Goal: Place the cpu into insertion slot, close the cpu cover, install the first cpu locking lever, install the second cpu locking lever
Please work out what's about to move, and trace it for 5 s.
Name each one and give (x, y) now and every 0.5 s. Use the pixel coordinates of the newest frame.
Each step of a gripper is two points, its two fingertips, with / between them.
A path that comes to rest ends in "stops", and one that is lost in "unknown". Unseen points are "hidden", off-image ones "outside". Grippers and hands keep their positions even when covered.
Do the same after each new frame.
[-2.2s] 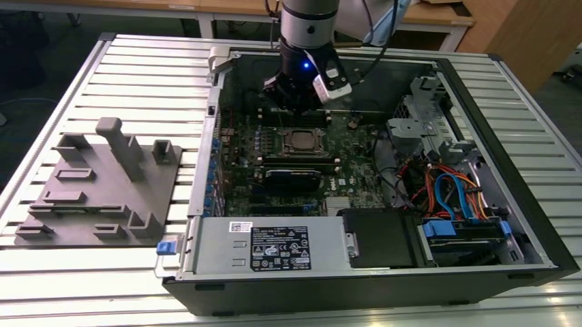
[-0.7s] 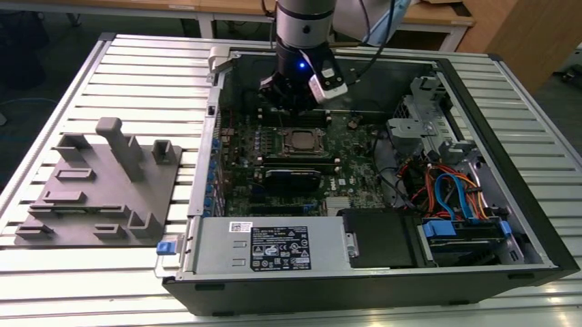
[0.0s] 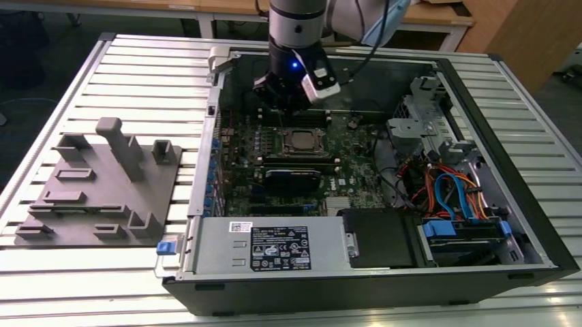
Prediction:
gripper: (287, 128)/(287, 128) (283, 128)/(283, 128) (276, 128)/(276, 128) (273, 127)/(273, 127) (272, 125)/(272, 125) (272, 122)/(272, 122) (272, 119)/(272, 119) (272, 117)/(272, 117) (272, 116)/(272, 116) (274, 116)/(273, 116) (277, 116)/(277, 116)

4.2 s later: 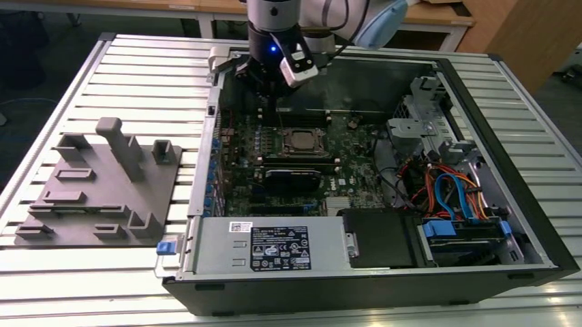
metal cpu locking lever: (280, 119) (285, 119) (291, 120) (296, 120) stops
gripper: (272, 116)/(272, 116) (275, 116)/(275, 116) (279, 116)/(279, 116) (283, 116)/(283, 116) stops

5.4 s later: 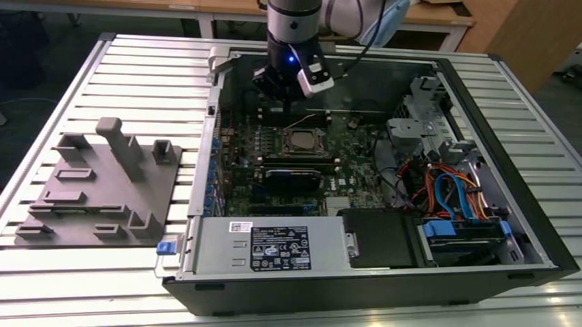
gripper: (286, 118)/(286, 118) (288, 119)/(288, 119) (289, 119)/(289, 119) (290, 120)/(289, 120) (291, 120)/(291, 120) (292, 121)/(292, 121) (294, 123)/(294, 122) (296, 123)/(296, 123) stops

